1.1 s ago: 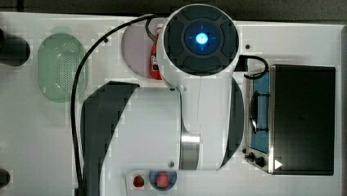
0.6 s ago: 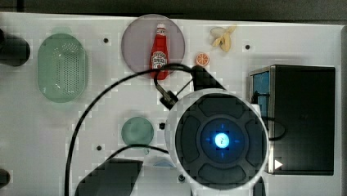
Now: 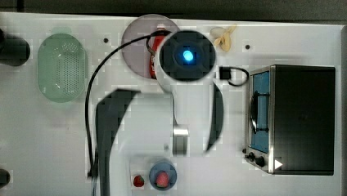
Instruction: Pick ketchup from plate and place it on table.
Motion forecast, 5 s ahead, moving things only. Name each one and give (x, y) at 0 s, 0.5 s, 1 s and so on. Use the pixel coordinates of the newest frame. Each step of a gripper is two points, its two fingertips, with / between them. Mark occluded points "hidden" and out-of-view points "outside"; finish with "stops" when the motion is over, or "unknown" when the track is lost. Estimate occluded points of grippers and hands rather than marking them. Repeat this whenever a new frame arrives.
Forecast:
red ketchup bottle: (159, 55) hidden hidden hidden hidden hidden hidden hidden (184, 41) (190, 96) (188, 112)
gripper: (191, 97)/(166, 75) (175, 89)/(154, 73) (172, 77)/(150, 70) (173, 60)/(150, 58) (173, 56)/(151, 56) (171, 55)/(156, 55) (171, 55)/(156, 55) (176, 47)/(157, 46) (196, 61)/(174, 57) (199, 113)/(180, 109) (197, 127)/(180, 122)

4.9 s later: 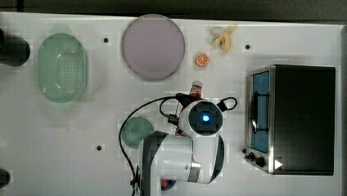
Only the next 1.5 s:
gripper: (197, 126)/(181, 122) (198, 124)/(177, 119) (200, 123)/(178, 113) (206, 117)/(181, 96)

